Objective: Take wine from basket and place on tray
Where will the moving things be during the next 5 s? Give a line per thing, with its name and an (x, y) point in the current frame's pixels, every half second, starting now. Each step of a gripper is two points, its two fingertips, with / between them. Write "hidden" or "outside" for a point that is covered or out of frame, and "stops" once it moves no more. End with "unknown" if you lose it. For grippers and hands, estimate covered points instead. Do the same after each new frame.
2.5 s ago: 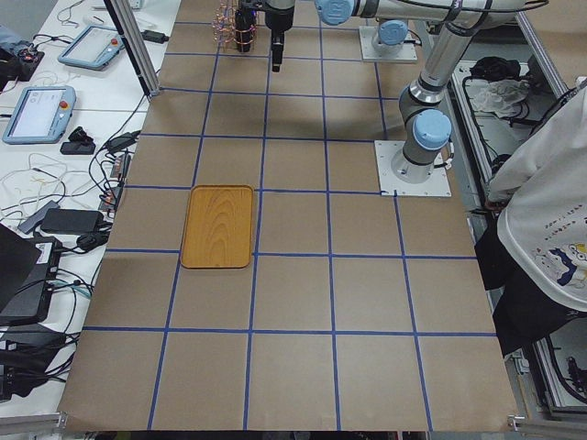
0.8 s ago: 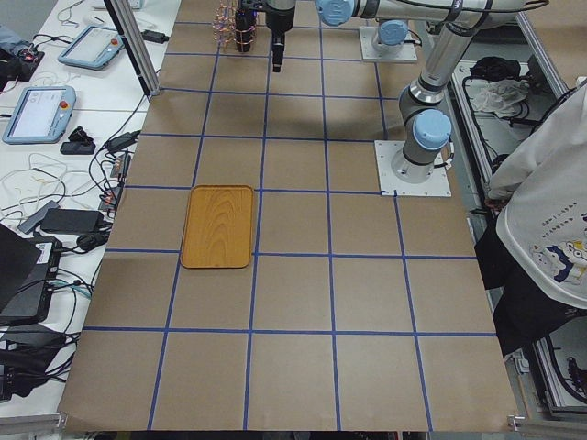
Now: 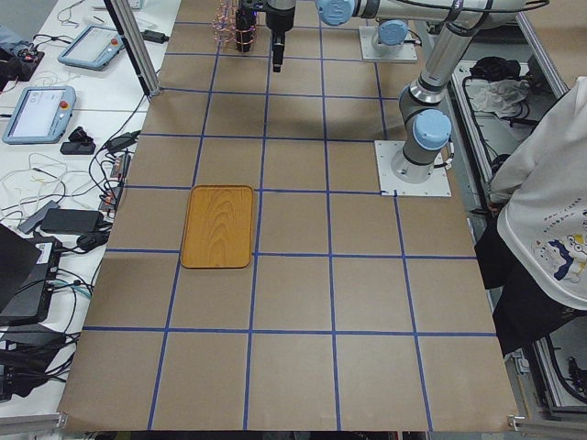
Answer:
dark wine bottle: (245, 20) (245, 20) (245, 20) (245, 20) (245, 20) (245, 20) (245, 20) (245, 20) (245, 12) (248, 8) (258, 18)

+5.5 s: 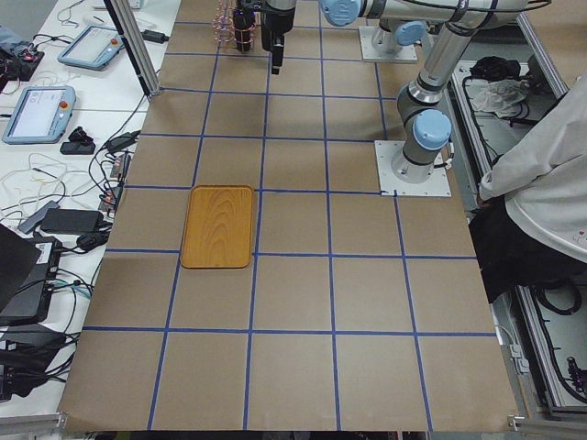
dark wine bottle: (269, 27) (278, 47) (287, 67) (296, 87) stops
robot's left gripper: (275, 74)/(274, 55) (273, 80)/(274, 61) (274, 81)/(275, 62) (275, 81)/(276, 62) (275, 81)/(276, 61) (277, 80)/(278, 61) (284, 70)/(282, 51) (296, 59)/(292, 42) (303, 66)/(301, 50) stops
robot's right gripper: outside (280, 30)/(282, 25) (293, 56)/(295, 52) (295, 61)/(296, 56) (293, 62)/(297, 52) (283, 47)/(288, 33) (266, 22)/(270, 9) outside outside outside outside

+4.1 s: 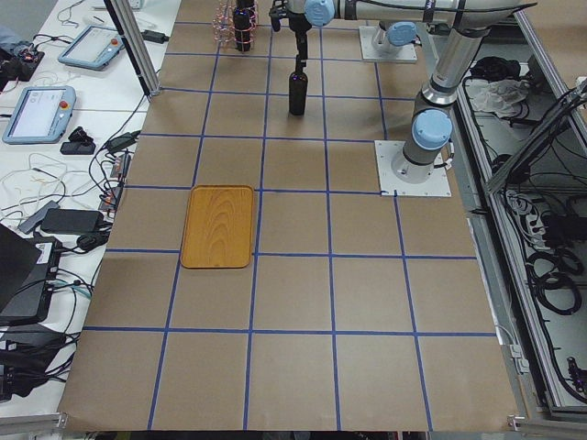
dark wine bottle: (297, 89) (297, 89) (297, 89) (297, 89) (297, 89) (297, 89) (290, 85) (279, 88) (259, 110) (244, 136) (232, 166)
robot's left gripper: (304, 67)/(301, 51) (301, 68)/(299, 52) (300, 70)/(298, 54) (298, 70)/(297, 57) (300, 70)/(299, 63) (301, 71)/(300, 64) (300, 69)/(299, 63) (283, 66)/(283, 60) (261, 85)/(261, 78) (243, 123)/(245, 115) (228, 158)/(229, 149)

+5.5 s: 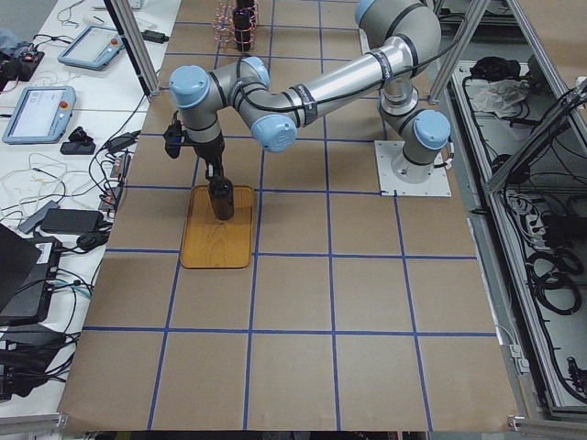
robot's left gripper: (220, 181)/(220, 171) (217, 182)/(217, 173) (218, 183)/(218, 174) (219, 184)/(219, 175) (219, 188)/(220, 172) (222, 172)/(224, 149) (236, 113)/(241, 92) (260, 72)/(264, 53) (268, 51)/(272, 33) (272, 52)/(276, 34) (277, 54)/(280, 36)

